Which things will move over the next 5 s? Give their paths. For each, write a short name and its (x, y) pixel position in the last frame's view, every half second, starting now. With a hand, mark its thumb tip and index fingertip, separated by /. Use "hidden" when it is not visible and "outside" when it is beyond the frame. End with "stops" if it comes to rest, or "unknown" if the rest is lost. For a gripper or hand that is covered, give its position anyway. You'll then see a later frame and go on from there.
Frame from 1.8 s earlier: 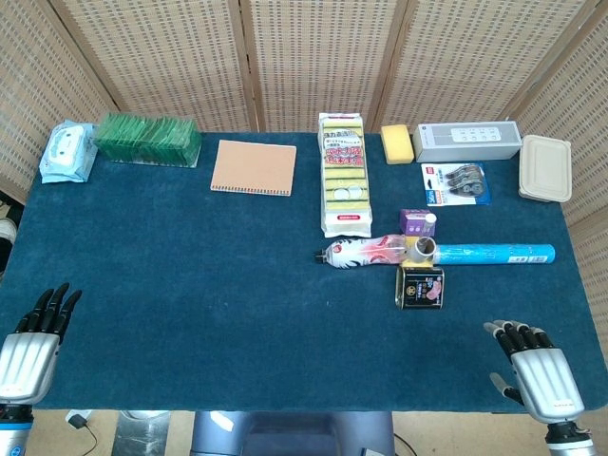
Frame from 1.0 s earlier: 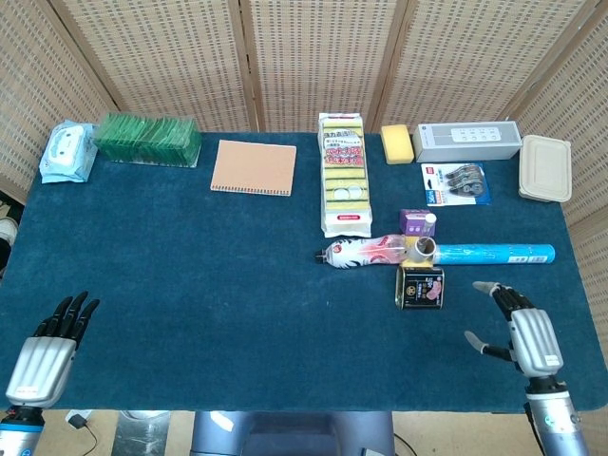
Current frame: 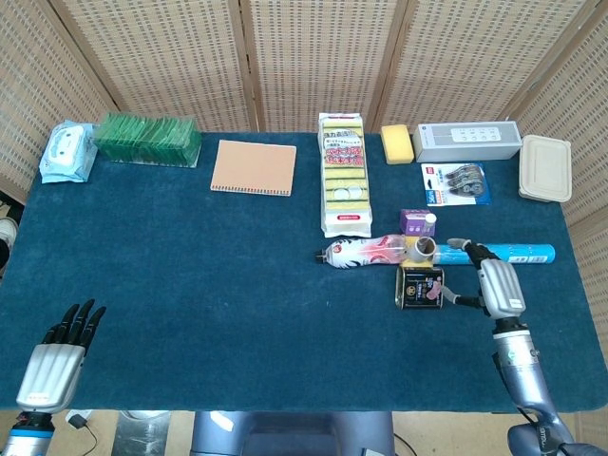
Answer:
right robot hand: (442, 287)/(447, 241) (437, 275)/(444, 231) (435, 267)/(443, 221) (427, 263)/(436, 217) (418, 258)/(428, 217) (411, 254)/(421, 219) (409, 249)/(420, 224) (408, 245)/(418, 229) (405, 242)/(413, 229) (402, 237)/(411, 227) (401, 233)/(412, 224)

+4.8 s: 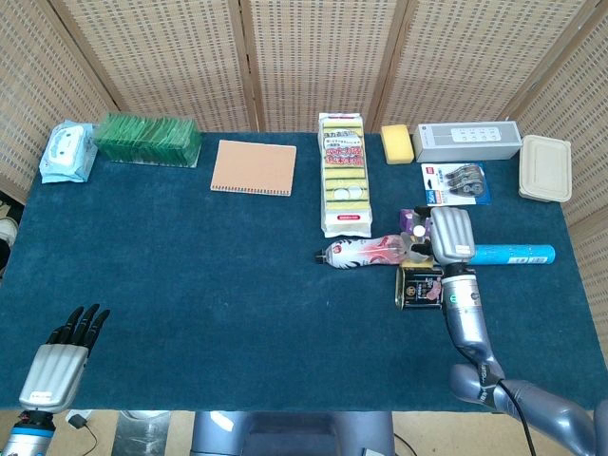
clear test tube with white cap: (416, 247) (417, 247) (433, 243) (442, 259) (449, 302) (467, 308) (465, 308) (469, 313) (477, 307) (473, 308) (465, 318)
left robot hand: (84, 347)/(109, 310) (85, 348)/(111, 311) (88, 350)/(115, 313) (90, 351)/(118, 314) (98, 351)/(127, 316) (96, 348)/(125, 312) (98, 350)/(127, 315) (93, 349)/(123, 314) stops
right robot hand: (402, 234)/(412, 225) (401, 231)/(412, 222) (411, 229)/(428, 225) (418, 241)/(437, 239) (425, 280)/(443, 283) (445, 284)/(461, 290) (438, 284)/(456, 292) (444, 290)/(460, 296) (452, 284)/(467, 291) (448, 286)/(462, 293) (438, 297)/(452, 300)

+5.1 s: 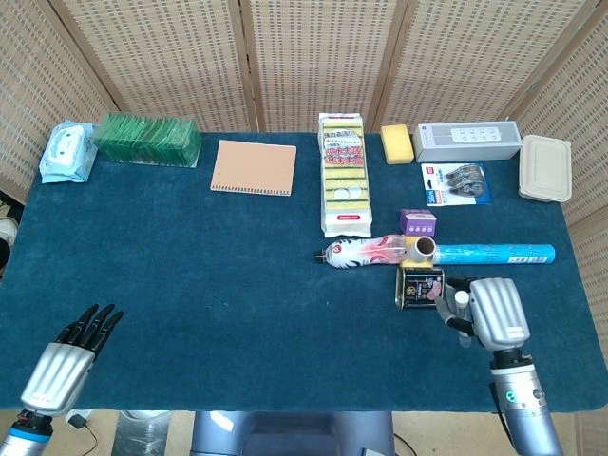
clear test tube with white cap: (464, 319) (455, 295) (443, 273) (447, 240) (444, 226) (433, 225) (432, 223) (438, 218) (434, 221) (430, 231) (427, 242)
left robot hand: (92, 348)/(123, 312) (92, 349)/(123, 313) (102, 352)/(134, 317) (112, 354)/(145, 320) (116, 356)/(148, 322) (116, 358)/(149, 323) stops
right robot hand: (437, 298)/(450, 301) (429, 275)/(445, 280) (420, 253)/(436, 257) (429, 220)/(445, 223) (427, 202)/(442, 208) (417, 202)/(431, 208) (415, 200)/(429, 206) (420, 193)/(435, 200) (417, 198)/(431, 205) (411, 212)/(426, 213) (409, 227)/(422, 225)

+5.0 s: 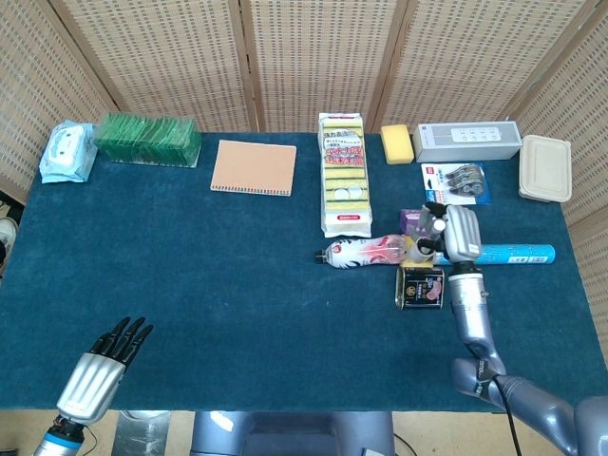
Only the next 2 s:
right robot hand: (409, 228)/(422, 226) (404, 235)/(415, 229) (408, 236)/(413, 215) (429, 245)/(435, 207) (465, 307)/(466, 255)

